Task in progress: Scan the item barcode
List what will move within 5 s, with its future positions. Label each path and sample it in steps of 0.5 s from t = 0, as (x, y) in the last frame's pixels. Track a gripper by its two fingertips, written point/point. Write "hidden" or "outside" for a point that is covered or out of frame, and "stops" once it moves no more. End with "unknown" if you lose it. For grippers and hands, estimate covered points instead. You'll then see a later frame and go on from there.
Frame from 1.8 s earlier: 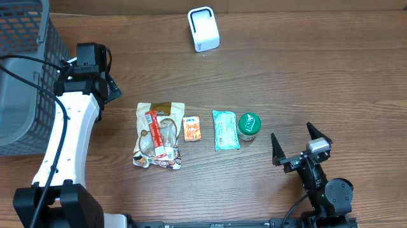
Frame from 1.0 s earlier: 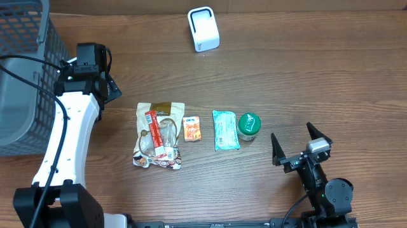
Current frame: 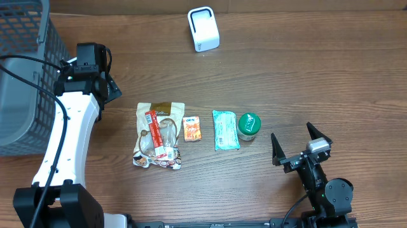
robot's right gripper: (273, 135)/(306, 123) (273, 135)/(306, 123) (273, 135)/(306, 123) (273, 135)/(306, 123) (273, 134)/(307, 122) (273, 138)/(305, 127) (283, 115)/(319, 105) (258, 105)/(263, 105) (212, 116)/(219, 115) (196, 125)/(203, 124) (195, 125)/(202, 124)

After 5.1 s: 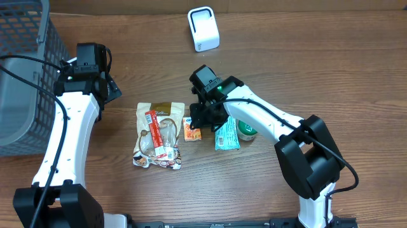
small orange box: (192, 129) (193, 129) (193, 130) (198, 129) hidden (196, 124) (197, 124) (202, 122) (202, 125) stops
robot's right gripper: (194, 125)/(202, 124) (197, 129)/(203, 129) (197, 130)/(203, 130) (201, 132)/(201, 132) (211, 117)/(211, 117) (198, 125)/(198, 125) (199, 125)/(199, 125) (205, 123)/(205, 123) (203, 128)/(207, 124) (197, 134)/(206, 122) (195, 133)/(214, 117)

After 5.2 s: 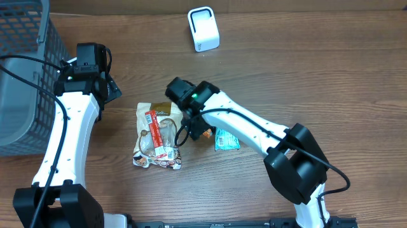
robot's right gripper: (198, 131)/(219, 116) (198, 132)/(213, 123) (197, 131)/(210, 124) (194, 128)/(204, 124) (189, 123)/(215, 117) (238, 104)/(270, 107) (238, 115)/(269, 118) (238, 126)/(268, 129) (240, 129)/(266, 130) stops

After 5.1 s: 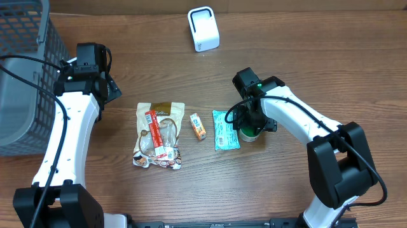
jar with green lid: (250, 127) (250, 127) (251, 128) (251, 111) (243, 87) (224, 56) (206, 26) (196, 4) (199, 2) (201, 1) hidden
robot's right gripper: (240, 127)/(264, 127) (240, 129)/(264, 129) (242, 129)/(262, 129) (241, 119)/(261, 119) (235, 70)/(258, 69) (218, 53)/(239, 51) (195, 23)/(214, 20) (188, 2)/outside (191, 1)/outside (191, 1)/outside outside

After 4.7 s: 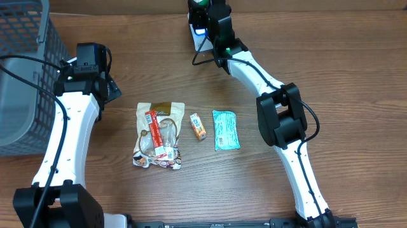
jar with green lid: (201, 1) hidden hidden (308, 86) (306, 103) stops
teal packet: (226, 130) (226, 130) (226, 130) (226, 130) (226, 130) (226, 130) (226, 130) (230, 129) (234, 128) (237, 128) (237, 127)
robot's right gripper: (193, 1)/(210, 0) outside outside (299, 65)/(319, 71) (297, 99)/(315, 106) (296, 92)/(325, 103) (260, 91)/(281, 94) (233, 123)/(246, 122) (229, 125)/(239, 124) (240, 123)/(252, 127) (255, 114)/(266, 121)

